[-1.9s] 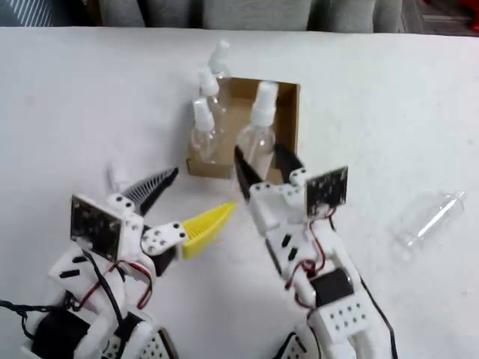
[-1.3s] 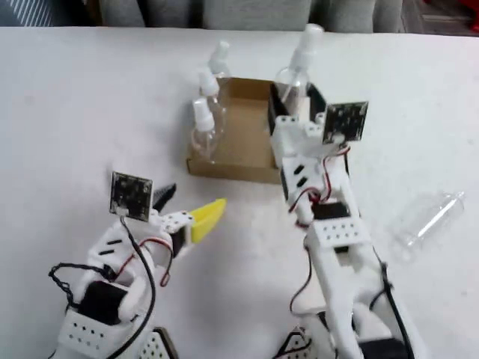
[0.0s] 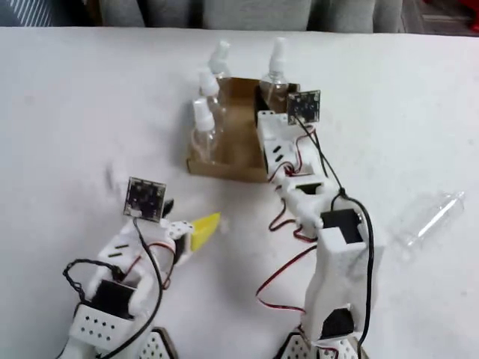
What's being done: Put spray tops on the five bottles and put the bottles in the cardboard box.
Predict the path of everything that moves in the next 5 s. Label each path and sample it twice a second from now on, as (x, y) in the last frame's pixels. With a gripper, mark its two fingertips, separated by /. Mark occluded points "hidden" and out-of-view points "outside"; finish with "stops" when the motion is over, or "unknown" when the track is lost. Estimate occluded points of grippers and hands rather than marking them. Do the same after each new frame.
clear bottle with white spray top: (274, 84) (272, 86) (270, 90) (269, 93) (269, 95) (267, 97) (266, 100) (279, 90) (299, 77) (282, 104) (277, 140)
left gripper: (173, 199)/(220, 213) (173, 199)/(220, 213) (173, 199)/(220, 213) (173, 199)/(220, 213) (173, 200)/(220, 214) (173, 201)/(220, 215) (174, 202)/(220, 216) (179, 198)/(208, 207) (192, 191)/(197, 192) (239, 191)/(243, 193) (264, 201)/(267, 205)
right gripper: (257, 85)/(290, 85) (256, 85)/(289, 83) (254, 89)/(288, 87) (254, 93)/(287, 92) (253, 95)/(286, 94) (251, 98)/(284, 96) (250, 101)/(283, 99) (262, 89)/(296, 89) (282, 72)/(316, 76) (269, 96)/(306, 102) (261, 133)/(300, 136)

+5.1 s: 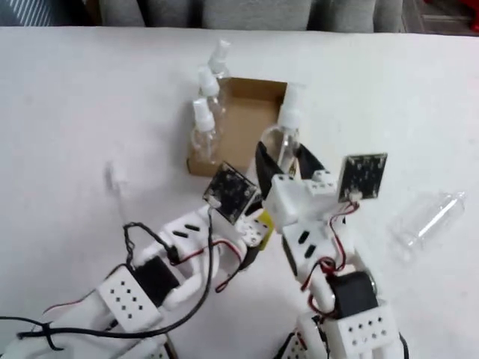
clear bottle with white spray top: (277, 147) (279, 159) (281, 171) (282, 163) (283, 143) (279, 116) (277, 94) (276, 88) stops
left gripper: (267, 203)/(271, 208) (268, 207)/(272, 211) (269, 210)/(273, 215) (256, 210)/(260, 214) (234, 206)/(238, 211) (187, 197)/(193, 200) (162, 190)/(167, 191) stops
right gripper: (260, 141)/(299, 143) (260, 156)/(300, 156) (261, 171)/(301, 169) (262, 164)/(301, 162) (264, 143)/(302, 141) (261, 114)/(298, 113) (261, 93)/(294, 93) (262, 90)/(293, 88) stops

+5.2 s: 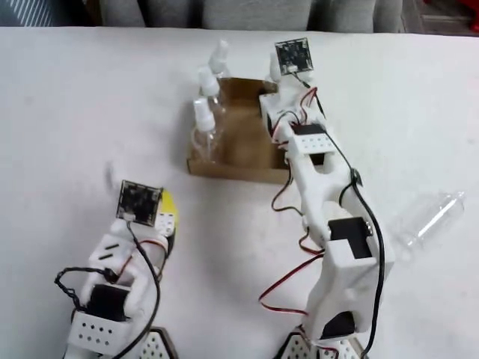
right gripper: (261, 91)/(291, 87) (261, 91)/(291, 87) (261, 92)/(291, 87) (261, 92)/(291, 87) (261, 92)/(292, 88) (262, 92)/(294, 89) (264, 101)/(296, 97) (264, 109)/(298, 104) (264, 108)/(298, 103) (266, 106)/(300, 102) (272, 116)/(308, 112)

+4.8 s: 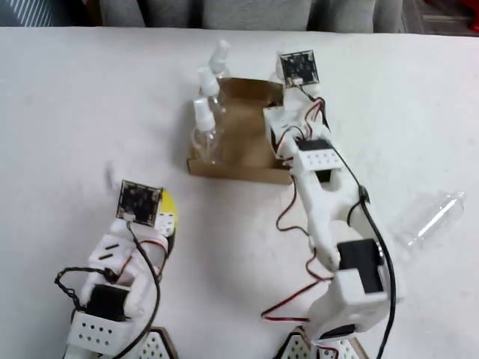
left gripper: (160, 188)/(165, 189) (160, 188)/(165, 189) (160, 188)/(165, 189) (160, 188)/(165, 189) (160, 188)/(165, 189) (160, 188)/(165, 189) (160, 188)/(165, 189) (160, 188)/(165, 189) (160, 188)/(165, 189) (156, 188)/(161, 189) (133, 189)/(139, 191)
right gripper: (268, 105)/(302, 102) (279, 132)/(317, 126) (391, 184)/(429, 191) (416, 194)/(451, 213) (424, 203)/(459, 229) (412, 211)/(449, 236) (406, 226)/(441, 248) (398, 238)/(436, 258) (407, 239)/(439, 259) (419, 248)/(451, 269) (435, 248)/(463, 270)

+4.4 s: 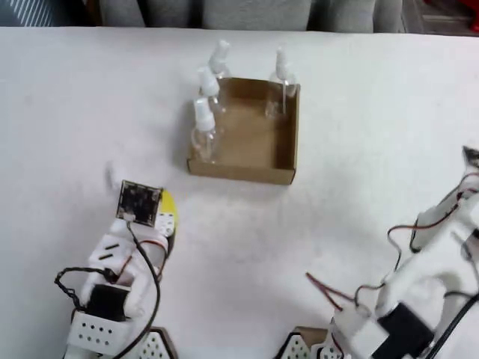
left gripper: (160, 188)/(165, 189) (138, 189)/(143, 190) (115, 191)/(121, 192) (106, 181)/(115, 182) (109, 164)/(126, 163) (104, 166)/(129, 163) (104, 176)/(133, 173) (106, 181)/(139, 179) (106, 182)/(138, 179) (107, 185)/(138, 181) (109, 190)/(131, 187)
right gripper: (415, 248)/(449, 268) (432, 248)/(460, 270) (448, 247)/(472, 271) (457, 245)/(478, 270) (456, 242)/(478, 268) (455, 243)/(477, 268) stops

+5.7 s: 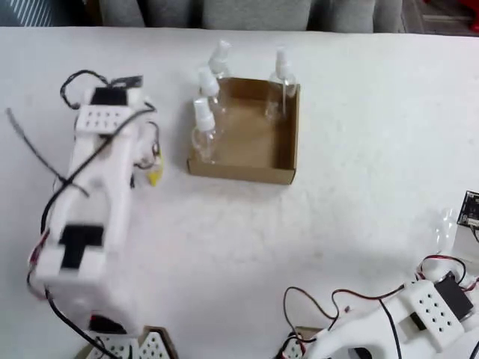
white spray top with tube: (131, 203) (139, 213) (144, 223) stops
left gripper: (137, 188)/(153, 185) (146, 194)/(160, 191) (147, 199)/(161, 199) stops
right gripper: (451, 242)/(474, 267) (451, 240)/(475, 265) (451, 233)/(477, 258) (453, 226)/(478, 251) (445, 233)/(476, 253) (436, 231)/(470, 251) (433, 230)/(468, 250) (428, 229)/(465, 247) (427, 229)/(464, 244) (427, 229)/(464, 244) (424, 221)/(461, 238)

